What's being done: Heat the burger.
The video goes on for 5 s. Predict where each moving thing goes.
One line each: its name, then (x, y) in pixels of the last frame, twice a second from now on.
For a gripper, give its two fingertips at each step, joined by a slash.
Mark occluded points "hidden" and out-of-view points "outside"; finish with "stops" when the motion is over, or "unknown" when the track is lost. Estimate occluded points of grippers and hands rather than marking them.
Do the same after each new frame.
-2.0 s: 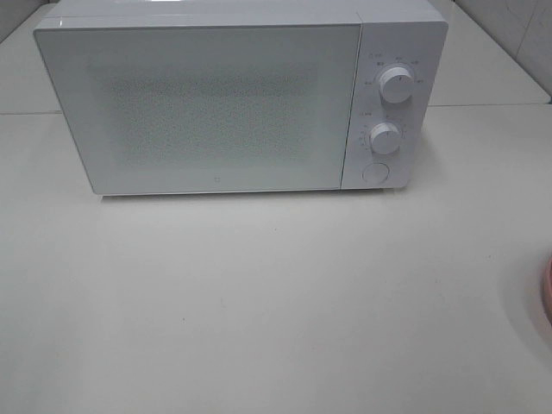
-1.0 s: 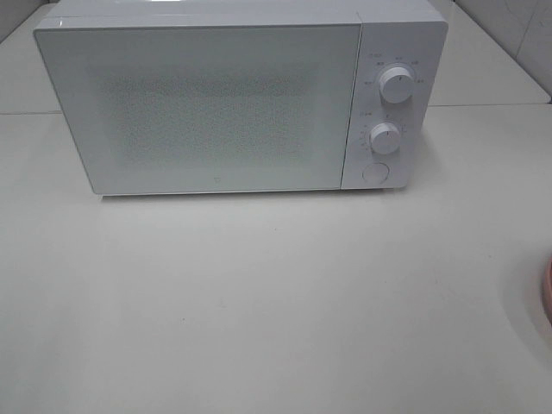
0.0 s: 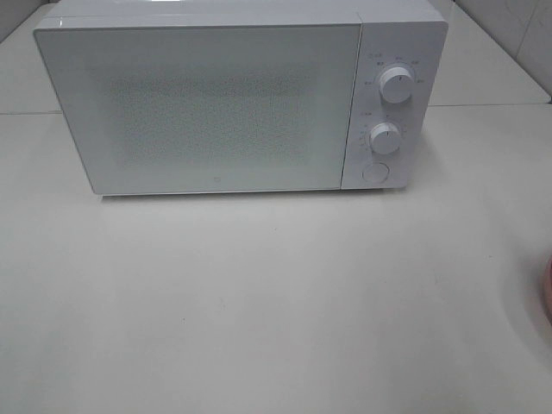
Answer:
black robot gripper: outside outside (471, 84)/(474, 74) (410, 130)/(412, 122) (385, 171)/(388, 163) (406, 170)/(406, 164) (414, 177)/(414, 172) (411, 192)/(411, 187) (384, 184)/(384, 179) (379, 173)/(379, 168) (373, 173)/(373, 167)

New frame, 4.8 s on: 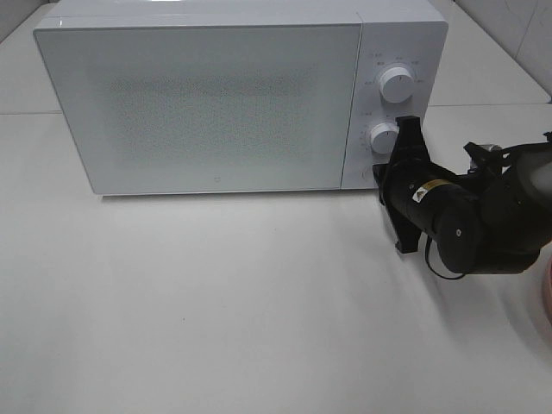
white microwave door: (209, 111) (209, 111) (209, 111) (186, 143) (164, 174) (121, 197) stops
black robot gripper: (375, 172)/(375, 166) (370, 174)/(370, 169) (372, 173)/(372, 168) (371, 174)/(371, 169) (371, 174)/(371, 169) (398, 154)/(398, 149) (391, 172)/(391, 166) (389, 161)/(390, 155) (388, 183)/(391, 173) (457, 248)/(461, 216) outside

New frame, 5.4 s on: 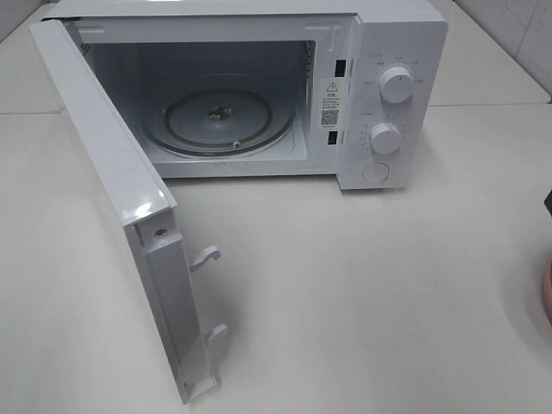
black robot gripper: outside outside outside (545, 295)/(550, 273) (528, 313)/(549, 293) (534, 314)/(549, 293) (540, 314)/(550, 293) (546, 315)/(550, 294) (545, 314)/(550, 293) (540, 309)/(549, 288) (536, 306)/(549, 285)

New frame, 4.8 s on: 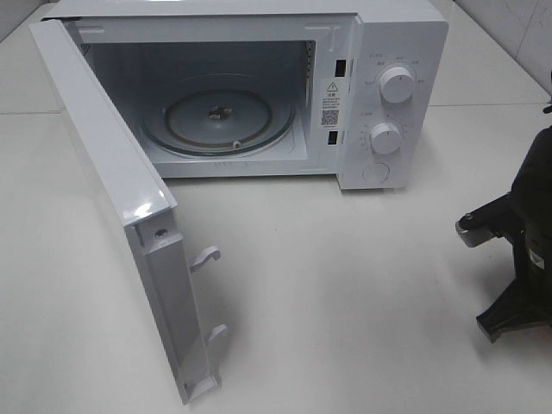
pink plate: hidden hidden hidden hidden (549, 216) (545, 234) (547, 251) (532, 232) (500, 222) (451, 217) (404, 213)
burger: hidden hidden hidden hidden hidden (548, 196) (546, 216) (522, 196) (482, 186) (423, 180) (371, 176)
black robot gripper: (536, 306)/(549, 285) outside outside outside (536, 261)/(545, 241) (525, 287)/(532, 267) (546, 310)/(549, 290) (539, 284)/(543, 265) (520, 272)/(523, 252) (491, 264)/(493, 244) (457, 253)/(459, 234)

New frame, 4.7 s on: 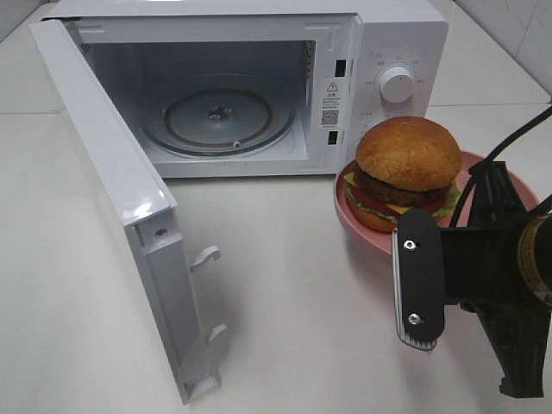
pink plate: (436, 216) (383, 211) (351, 206) (334, 202) (316, 198) (283, 193) (274, 174) (259, 166) (250, 157) (242, 147) (230, 138)
burger: (404, 176) (349, 176) (318, 174) (302, 170) (285, 166) (254, 163) (247, 146) (233, 142) (223, 134) (216, 124) (205, 117)
black robot gripper: (482, 260)/(484, 241) (441, 249)/(442, 229) (416, 240)/(416, 220) (401, 232)/(401, 213) (386, 225)/(386, 206) (354, 216)/(354, 197) (334, 192)/(334, 175) (310, 181)/(310, 164) (296, 169)/(296, 153) (285, 156)/(285, 141) (267, 147)/(267, 132)

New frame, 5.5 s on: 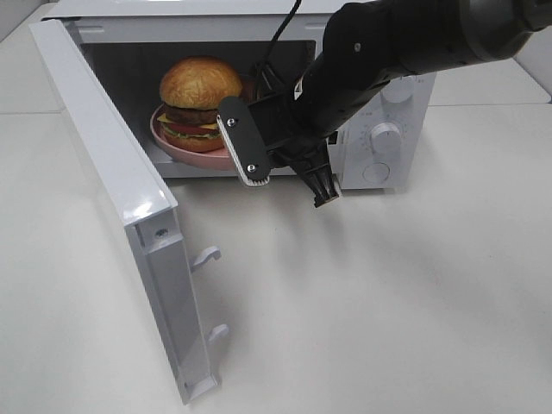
pink plate: (223, 124) (225, 120) (226, 116) (228, 112) stops
burger: (201, 104) (202, 100) (203, 96) (205, 93) stops
black robot gripper: (257, 135)/(257, 120) (254, 133)/(254, 119) (251, 132)/(251, 118) (250, 135)/(250, 115) (252, 144)/(251, 107) (254, 157)/(251, 89) (260, 168)/(253, 75) (278, 170)/(274, 65) (290, 163)/(308, 65) (333, 194)/(375, 155) (380, 235)/(420, 217)

